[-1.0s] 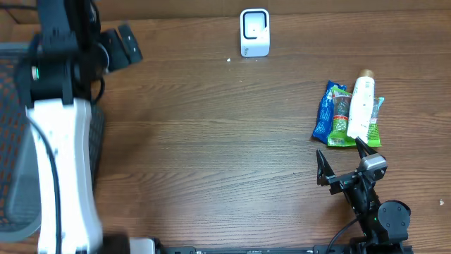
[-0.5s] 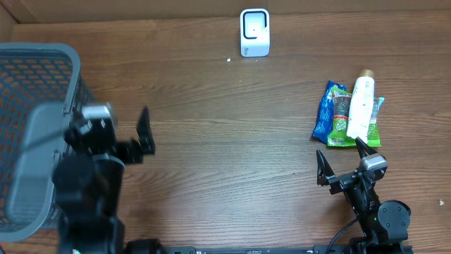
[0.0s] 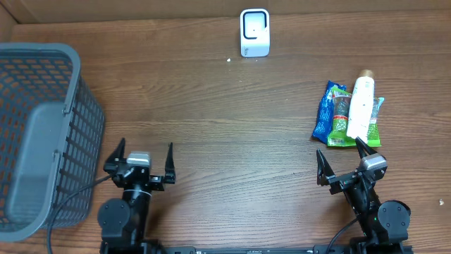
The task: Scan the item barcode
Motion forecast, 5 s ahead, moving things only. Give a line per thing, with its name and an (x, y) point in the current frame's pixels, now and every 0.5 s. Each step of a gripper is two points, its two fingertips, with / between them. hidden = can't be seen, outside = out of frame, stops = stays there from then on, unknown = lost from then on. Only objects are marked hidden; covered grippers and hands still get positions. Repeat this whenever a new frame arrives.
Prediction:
robot's left gripper: (127, 140)/(168, 144) (137, 145)/(175, 151) stops

